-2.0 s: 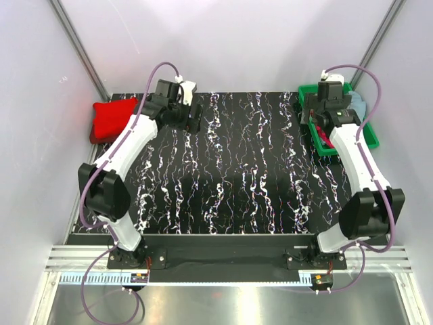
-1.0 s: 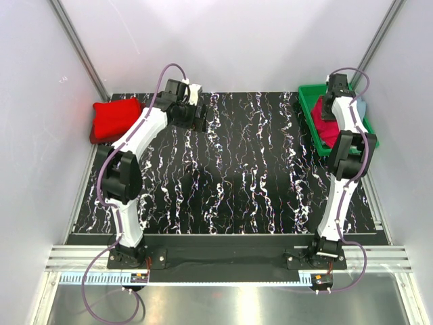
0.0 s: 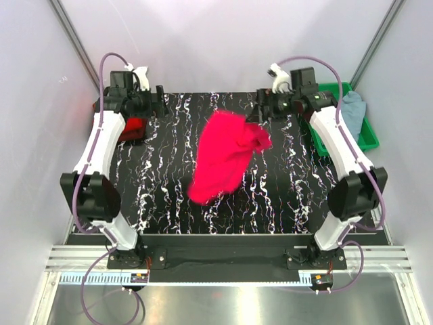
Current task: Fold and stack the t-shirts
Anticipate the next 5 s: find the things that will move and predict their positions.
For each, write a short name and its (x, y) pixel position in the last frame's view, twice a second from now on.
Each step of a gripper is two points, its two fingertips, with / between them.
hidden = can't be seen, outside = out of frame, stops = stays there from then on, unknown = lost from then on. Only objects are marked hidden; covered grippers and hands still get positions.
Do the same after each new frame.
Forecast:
crimson pink t-shirt: (224, 154) (239, 183) (223, 163) (206, 144) (196, 136) (214, 177) stops
robot's left gripper: (146, 115)/(167, 114) (155, 139)/(174, 139) (150, 129)/(170, 130) (147, 129)/(167, 129) (144, 126)/(165, 125) (145, 128)/(166, 126) (148, 133)/(169, 132) (149, 133)/(170, 132) (153, 132)/(174, 132) (155, 129)/(177, 133) (163, 127)/(183, 135)
robot's right gripper: (246, 120)/(262, 119) (233, 158)/(245, 147) (227, 192)/(233, 179) (222, 157)/(222, 157) (212, 113)/(212, 113) (240, 154)/(249, 143) (215, 159)/(226, 144) (212, 166)/(223, 151) (213, 164)/(226, 149) (219, 159)/(234, 145) (216, 160)/(231, 147)

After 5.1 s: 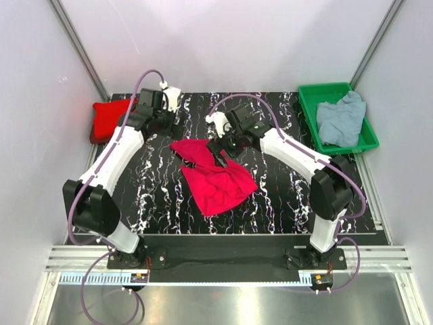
crimson pink t-shirt: (214, 177) (214, 177) (214, 176) (211, 158) (204, 144) (196, 161) (205, 181) (220, 171) (231, 141) (209, 148) (198, 185)
robot's left gripper: (159, 127)/(181, 135) (144, 125)/(167, 130) (138, 126)/(161, 129) (127, 125)/(151, 125) (113, 125)/(137, 122) (108, 129)/(132, 124) (113, 129)/(137, 123) (115, 131)/(138, 125) (103, 135)/(126, 127) stops
robot's right gripper: (216, 165)/(229, 151) (212, 184)/(222, 169) (218, 171)/(218, 171) (230, 79)/(230, 79) (196, 104)/(196, 104) (166, 122)/(166, 122) (254, 172)/(254, 172) (273, 121)/(273, 121) (201, 107)/(201, 107) (173, 111)/(173, 111) (208, 82)/(208, 82)

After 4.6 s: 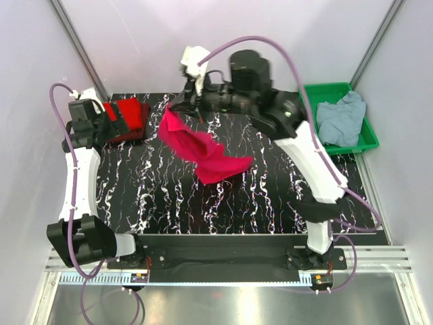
crimson pink t-shirt: (199, 150) (198, 194) (206, 206) (211, 205) (212, 205) (212, 205) (212, 205) (213, 201) (215, 196) (220, 188) (229, 177)
robot's left gripper: (102, 136)/(125, 127) (103, 137)/(126, 129) (109, 140)/(131, 132) (113, 143)/(134, 136) (114, 145)/(135, 138) (113, 146)/(135, 138) (113, 146)/(135, 139) (114, 147)/(135, 140) (115, 146)/(136, 139) (123, 146)/(144, 140) (165, 154)/(184, 161)
robot's right gripper: (168, 106)/(168, 106) (224, 98)/(224, 98) (280, 147)/(280, 147) (266, 139)/(281, 134) (233, 158)/(241, 149) (240, 170)/(247, 162) (239, 173)/(246, 165) (243, 171)/(244, 170) (242, 143)/(242, 143) (264, 120)/(264, 120) (274, 96)/(274, 96)

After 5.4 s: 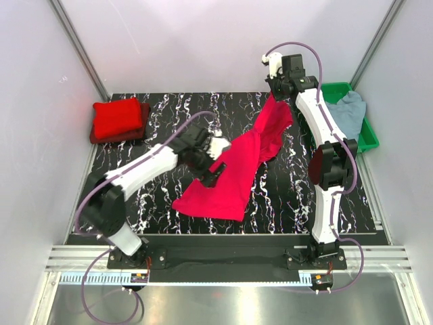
crimson pink t-shirt: (236, 169) (236, 169) (239, 168) (238, 159) (239, 148) (243, 144) (242, 150) (235, 159) stops
robot's left gripper: (200, 171)/(214, 186) (229, 189)/(238, 207) (242, 205)/(243, 207) (208, 169)/(208, 169) (180, 139)/(180, 139) (140, 105)/(140, 105) (162, 118)/(162, 118) (174, 126)/(186, 137) (167, 134)/(183, 143) (175, 154)/(188, 160) (174, 150)/(186, 155)
robot's right gripper: (274, 95)/(274, 95) (275, 95)/(275, 95) (278, 94)/(278, 94) (279, 94)/(279, 94) (292, 91)/(292, 91) (324, 84)/(324, 84) (302, 67)/(302, 67) (274, 103)/(274, 103) stops

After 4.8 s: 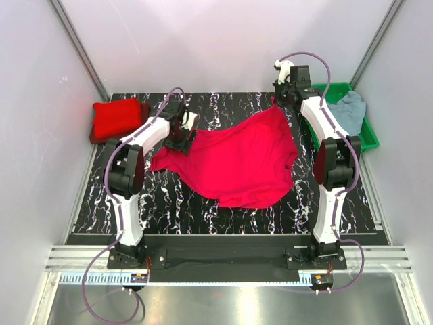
crimson pink t-shirt: (235, 159) (235, 159) (243, 146) (252, 134) (255, 121) (245, 130) (259, 126) (253, 156) (226, 194) (235, 155) (235, 145)
robot's left gripper: (174, 151)/(187, 156) (179, 154)/(180, 155) (177, 132)/(177, 132) (151, 107)/(151, 107) (118, 84)/(118, 84) (137, 86)/(137, 86) (109, 112)/(109, 112) (93, 92)/(93, 92) (151, 139)/(151, 139) (160, 121)/(160, 121) (159, 120)/(159, 120)
robot's right gripper: (275, 101)/(275, 101) (275, 103)/(275, 103) (286, 95)/(286, 95) (338, 71)/(338, 71) (398, 34)/(398, 34) (340, 49)/(340, 49) (377, 77)/(377, 77) (429, 60)/(429, 60) (307, 122)/(307, 122) (290, 92)/(290, 92) (281, 96)/(281, 96)

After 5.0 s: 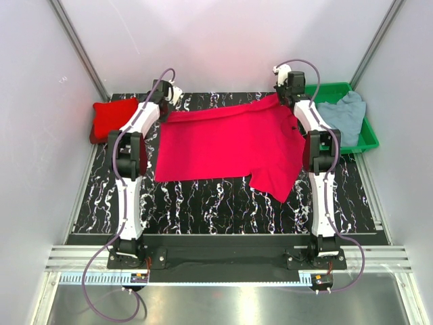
robot's left gripper: (159, 120)/(159, 120) (159, 123)/(160, 123) (160, 126)/(160, 126) (160, 127)/(160, 127) (161, 131)/(161, 131) (161, 135)/(161, 135) (151, 124)/(164, 128) (162, 117)/(174, 121) (170, 124)/(181, 128) (172, 132)/(182, 135) (172, 134)/(183, 136)
robot's right gripper: (281, 96)/(281, 96) (281, 103)/(281, 103) (289, 100)/(289, 100) (290, 113)/(290, 113) (289, 118)/(289, 118) (289, 124)/(289, 124) (284, 122)/(298, 118) (277, 108)/(289, 106) (274, 116)/(285, 114) (262, 113)/(271, 112) (253, 119)/(262, 118)

